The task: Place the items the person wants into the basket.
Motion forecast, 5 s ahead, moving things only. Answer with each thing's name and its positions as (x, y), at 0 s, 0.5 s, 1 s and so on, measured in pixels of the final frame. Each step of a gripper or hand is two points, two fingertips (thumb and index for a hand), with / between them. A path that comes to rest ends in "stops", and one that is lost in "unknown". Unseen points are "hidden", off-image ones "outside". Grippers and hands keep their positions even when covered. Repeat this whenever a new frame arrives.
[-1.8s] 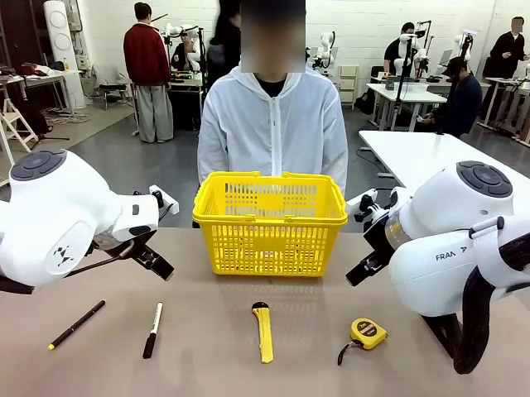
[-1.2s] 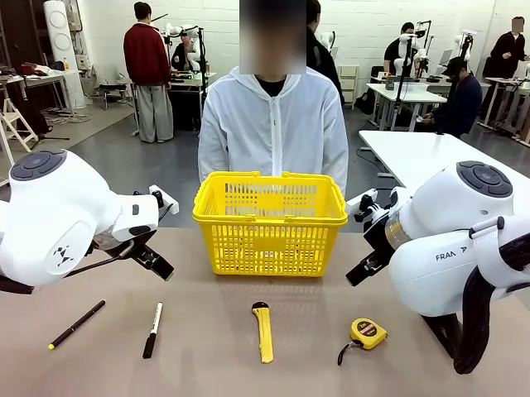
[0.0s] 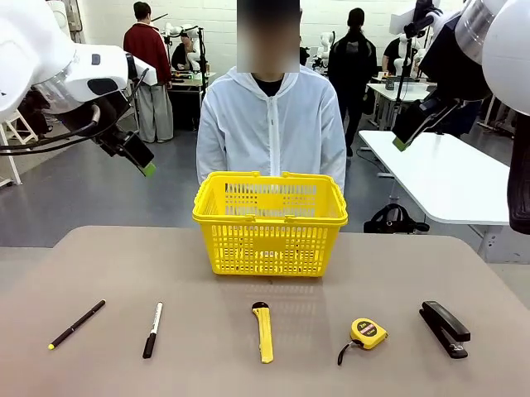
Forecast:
hand on the right: outside outside outside outside outside outside (357, 153)/(367, 160) (403, 217)/(421, 234) (406, 228)/(426, 247) stops
robot's left gripper: (149, 173)/(118, 155) (150, 182)/(121, 164) (62, 142)/(47, 145) outside outside stops
robot's right gripper: (440, 120)/(400, 144) (435, 132)/(398, 152) outside/(526, 148) outside outside outside outside outside outside outside (515, 264)/(475, 262)

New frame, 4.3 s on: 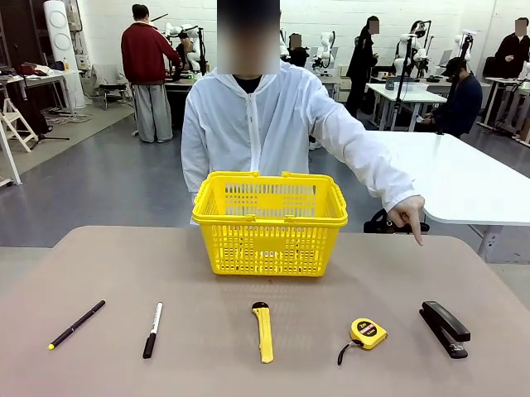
black stapler: (445, 329) (445, 329) (445, 329) (445, 329) (445, 329) (445, 329) (444, 329) (444, 329) (444, 294) (445, 208) (385, 196)
robot's right gripper: outside outside/(489, 240) (503, 286)/(464, 287) (471, 300)/(436, 305) (468, 315)/(433, 320) (472, 324)/(437, 329) (456, 339)/(450, 340) (460, 334)/(448, 335) (463, 328)/(452, 330) (468, 214)/(456, 217) (421, 179)/(411, 182)

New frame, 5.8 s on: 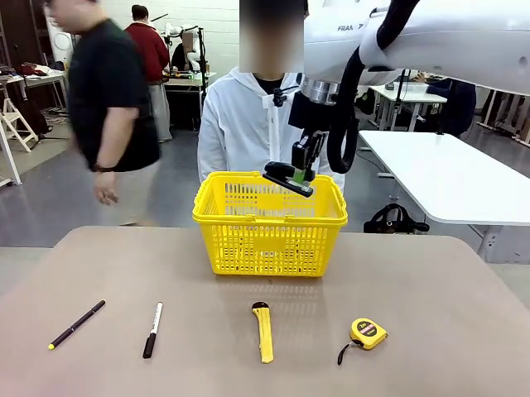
black stapler: (288, 179) (291, 200) (288, 211) (285, 253) stops
robot's right gripper: (304, 178)/(299, 182) (305, 198)/(301, 203) (302, 212)/(298, 216) (303, 204)/(294, 213) (303, 203)/(293, 213) (305, 183)/(295, 193) (454, 111)/(437, 123) outside outside outside outside

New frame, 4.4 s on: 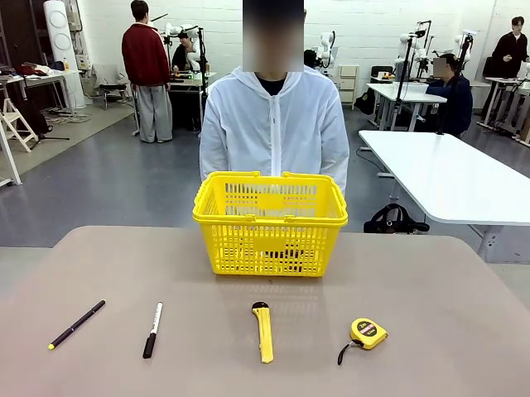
hand on the left: outside outside outside (147, 157)/(136, 161) (108, 234)/(98, 253) (102, 235)/(89, 255) (102, 237)/(90, 258) (105, 236)/(94, 256) (114, 232)/(105, 251) (121, 227)/(113, 245) (126, 223)/(118, 239)
robot's left gripper: outside outside outside outside outside outside (25, 215)/(3, 203) (51, 275)/(26, 254) (81, 299)/(57, 280) (90, 315)/(65, 298) (97, 323)/(73, 306)

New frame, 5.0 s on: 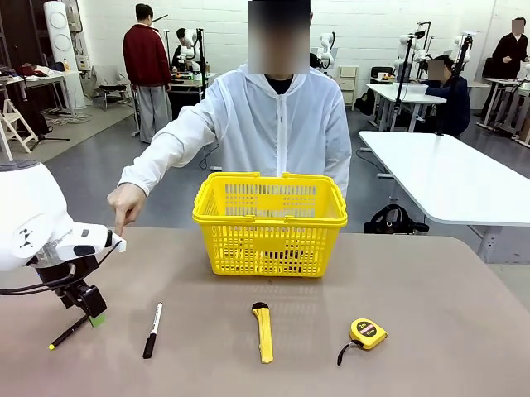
black pen with yellow tip: (77, 325) (77, 325) (77, 325) (72, 313) (66, 298) (55, 244) (152, 210) (225, 192) (239, 199) (248, 201) (248, 201)
hand on the left: (126, 223)/(118, 239) (128, 222)/(120, 239) (130, 221)/(121, 238) (146, 205)/(138, 217) (167, 186)/(158, 191) outside outside outside outside outside outside
robot's left gripper: (97, 323)/(73, 306) (92, 324)/(80, 315) (89, 323)/(83, 317) (88, 320)/(85, 318) (85, 308)/(82, 306) (54, 238)/(52, 236) (159, 187)/(156, 185) (238, 191)/(236, 189) (248, 202)/(247, 200) (257, 203)/(255, 200) (257, 203)/(256, 201)

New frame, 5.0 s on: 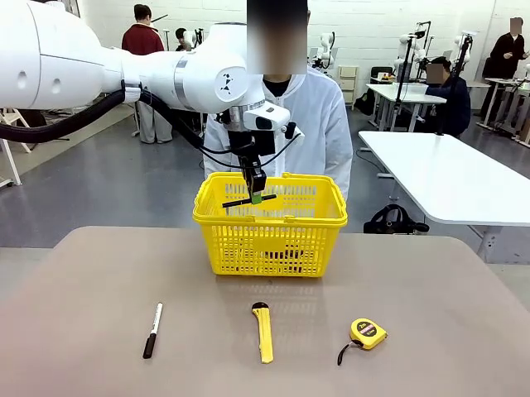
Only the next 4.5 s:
black pen with yellow tip: (248, 201) (255, 197) (253, 214) (252, 223) (249, 256) stops
robot's left gripper: (257, 203)/(256, 201) (264, 199)/(263, 197) (261, 218)/(261, 215) (262, 221)/(260, 205) (261, 222)/(258, 205) (259, 206)/(254, 186) (201, 139)/(190, 119) (89, 160)/(81, 140) (43, 181)/(40, 158) outside

